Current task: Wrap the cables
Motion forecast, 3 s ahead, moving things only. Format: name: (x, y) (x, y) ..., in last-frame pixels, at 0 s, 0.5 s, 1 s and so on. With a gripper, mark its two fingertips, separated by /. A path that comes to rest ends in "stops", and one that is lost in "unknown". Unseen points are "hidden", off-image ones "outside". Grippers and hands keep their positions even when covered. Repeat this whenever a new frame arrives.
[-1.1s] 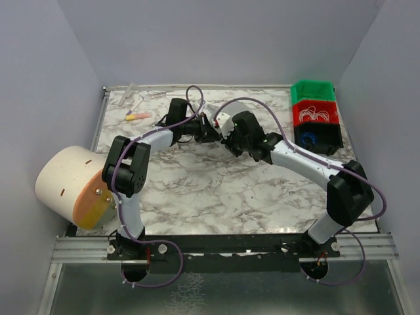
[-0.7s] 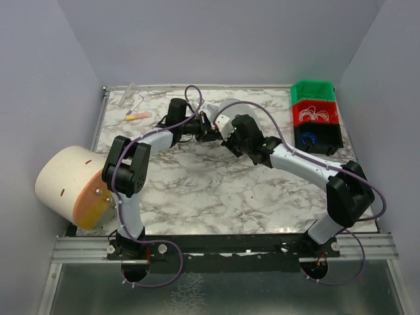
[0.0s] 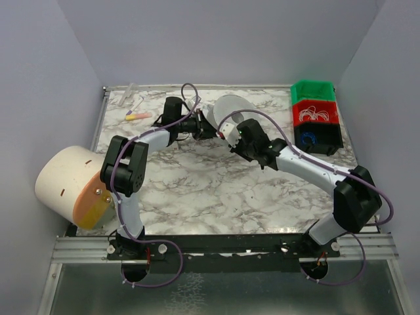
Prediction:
grey plastic spool: (232, 116) (236, 129) (240, 141) (244, 145) (249, 146) stops
robot's left gripper: (222, 135)/(222, 135) (223, 140)/(223, 140) (226, 152)/(226, 152) (226, 158)/(229, 155) (216, 160)/(226, 154) (201, 147)/(215, 145) (150, 116)/(172, 129)
robot's right gripper: (244, 149)/(245, 147) (247, 142)/(252, 134) (256, 143)/(264, 133) (262, 142)/(271, 132) (263, 139)/(274, 129) (268, 139)/(285, 124) (288, 138)/(313, 126)

